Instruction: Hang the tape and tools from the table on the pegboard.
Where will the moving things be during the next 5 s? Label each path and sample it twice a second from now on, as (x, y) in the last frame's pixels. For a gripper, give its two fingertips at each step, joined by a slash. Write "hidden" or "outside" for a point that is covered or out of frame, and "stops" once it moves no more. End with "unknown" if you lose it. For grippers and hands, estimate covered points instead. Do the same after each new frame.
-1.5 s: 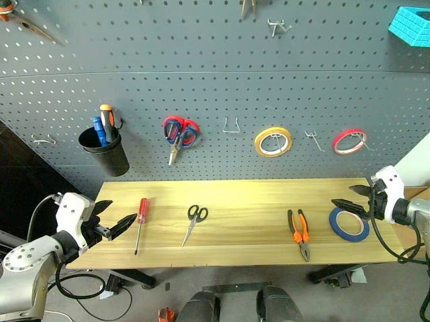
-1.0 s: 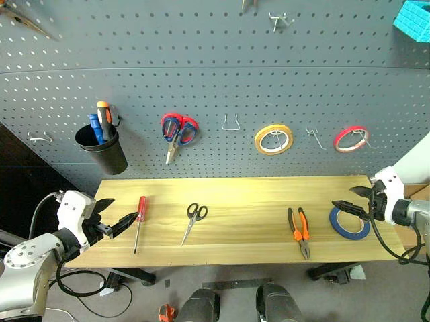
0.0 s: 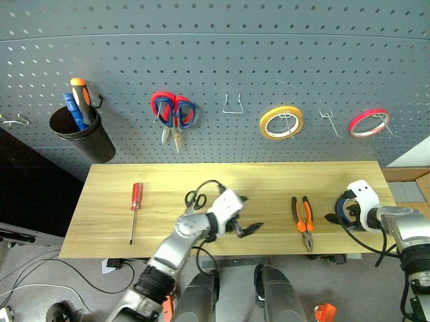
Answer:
blue tape roll: (353, 212) (351, 200) (349, 188) (339, 148) (320, 125) (314, 121) (306, 118) stops
orange and black pliers: (304, 223) (300, 219) (295, 216) (286, 208) (289, 210) (288, 210) (291, 211) stops
small black-handled scissors: (192, 209) (188, 209) (184, 209) (177, 209) (179, 209) (178, 208) (181, 208) stops
red-handled screwdriver: (135, 211) (129, 214) (123, 216) (112, 221) (114, 221) (113, 221) (116, 219) (118, 218) stops
left gripper: (249, 198)/(264, 223) (247, 184)/(263, 209) (244, 170)/(261, 194) (243, 160)/(259, 184) (243, 166)/(261, 191) (242, 165)/(261, 191) (237, 167)/(255, 192) (227, 185)/(242, 211) (219, 202)/(232, 229) (220, 199)/(234, 226) (218, 194)/(233, 220)
right gripper: (346, 208)/(325, 216) (341, 201)/(323, 208) (337, 194)/(322, 200) (323, 160)/(311, 166) (305, 138)/(293, 145) (302, 131)/(290, 138) (299, 140)/(282, 150) (299, 198)/(275, 211) (304, 209)/(283, 211) (302, 210)/(284, 212) (298, 211)/(286, 213)

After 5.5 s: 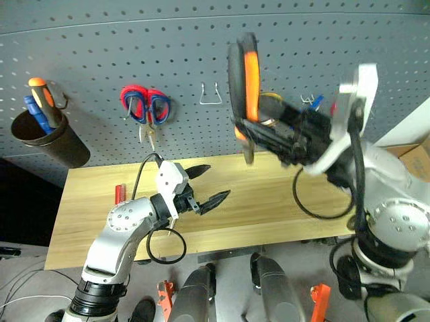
blue tape roll: (308, 118) (314, 119) (313, 122) (312, 124) (313, 125) (314, 126) (315, 127) (317, 128) (312, 132) (310, 139) (309, 139)
orange and black pliers: (245, 96) (232, 52) (218, 52) (210, 56) (210, 66) (216, 82) (221, 87) (227, 90) (227, 97) (230, 106) (229, 106)
small black-handled scissors: (183, 207) (182, 206) (183, 208) (184, 209) (185, 209) (186, 208) (187, 207) (188, 207) (188, 210) (191, 215) (191, 215)
red-handled screwdriver: (120, 215) (121, 214) (123, 214) (125, 214) (126, 213) hidden hidden (131, 211) (131, 214) (136, 216) (135, 217)
left gripper: (211, 166)/(231, 191) (187, 150)/(216, 171) (175, 147)/(208, 166) (167, 148)/(202, 164) (164, 148)/(199, 164) (157, 145)/(193, 159) (157, 156)/(192, 170) (160, 175)/(192, 188) (166, 196)/(192, 210) (168, 216)/(194, 226) (175, 216)/(195, 223)
right gripper: (254, 96)/(232, 119) (248, 47)/(217, 62) (232, 46)/(203, 62) (225, 50)/(197, 67) (224, 60)/(199, 79) (229, 75)/(205, 95) (237, 108)/(217, 130) (248, 158)/(234, 184) (251, 196)/(240, 223) (245, 199)/(235, 227) (247, 201)/(237, 231)

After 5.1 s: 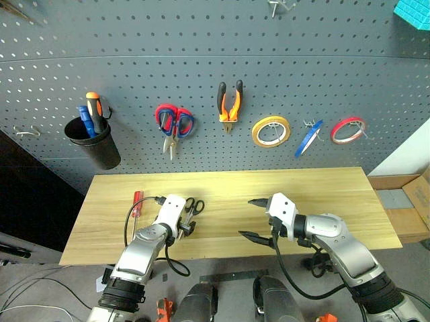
blue tape roll: (308, 139) (309, 139) (309, 139) (317, 142) (317, 142) (317, 142) (317, 141) (316, 141) (314, 141) stops
orange and black pliers: (229, 106) (229, 106) (229, 107) (239, 107) (238, 107) (238, 107) (237, 107) stops
small black-handled scissors: (191, 215) (189, 215) (180, 209) (183, 176) (178, 162) (174, 147) (170, 136) (170, 142) (177, 143) (173, 139) (170, 142)
left gripper: (176, 216)/(196, 222) (181, 219)/(186, 221) (172, 215)/(176, 217) (172, 184)/(177, 187) (169, 172)/(175, 174) (167, 159)/(173, 161) (164, 149)/(171, 151) (166, 152)/(172, 154) (172, 153)/(179, 155) (168, 149)/(175, 152) (165, 152)/(171, 154)
right gripper: (247, 202)/(238, 231) (247, 199)/(237, 227) (248, 193)/(237, 221) (247, 189)/(237, 217) (244, 175)/(233, 204) (242, 160)/(228, 191) (239, 145)/(224, 177) (238, 133)/(221, 167) (236, 135)/(220, 169) stops

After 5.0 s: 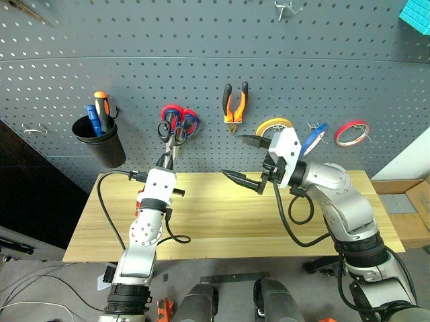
small black-handled scissors: (170, 142) (171, 136) (169, 136) (171, 135) (172, 134) (173, 132) (166, 131) (180, 130) (179, 130) (176, 131) (172, 132)
red-handled screwdriver: (138, 216) (137, 218) (135, 222) (137, 221) (138, 219) (138, 216) (138, 219) (102, 121) (57, 73) (64, 86) (84, 114)
left gripper: (165, 152)/(171, 154) (166, 145)/(173, 147) (143, 160)/(159, 162) (114, 184)/(142, 186) (121, 196)/(144, 197) (128, 208)/(147, 209) (140, 209)/(147, 211) (100, 119)/(110, 119) (46, 66)/(66, 66) (48, 70)/(70, 71) (68, 93)/(97, 96)
right gripper: (236, 136)/(220, 170) (234, 132)/(218, 166) (235, 132)/(219, 166) (231, 142)/(217, 177) (224, 163)/(212, 197) (216, 184)/(208, 217) (208, 177)/(200, 213) (200, 165)/(193, 205) (193, 119)/(177, 156) (195, 110)/(176, 146) (203, 114)/(183, 148)

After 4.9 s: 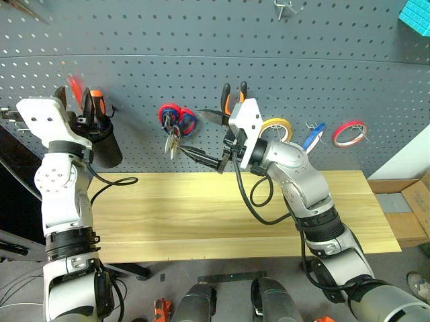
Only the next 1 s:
red-handled screwdriver: (84, 111) (85, 125) (95, 129)
left gripper: (62, 86)/(87, 87) (91, 121)/(134, 132) (135, 194)/(163, 201)
right gripper: (197, 111)/(177, 146) (226, 125)/(210, 156) (290, 175)/(269, 189)

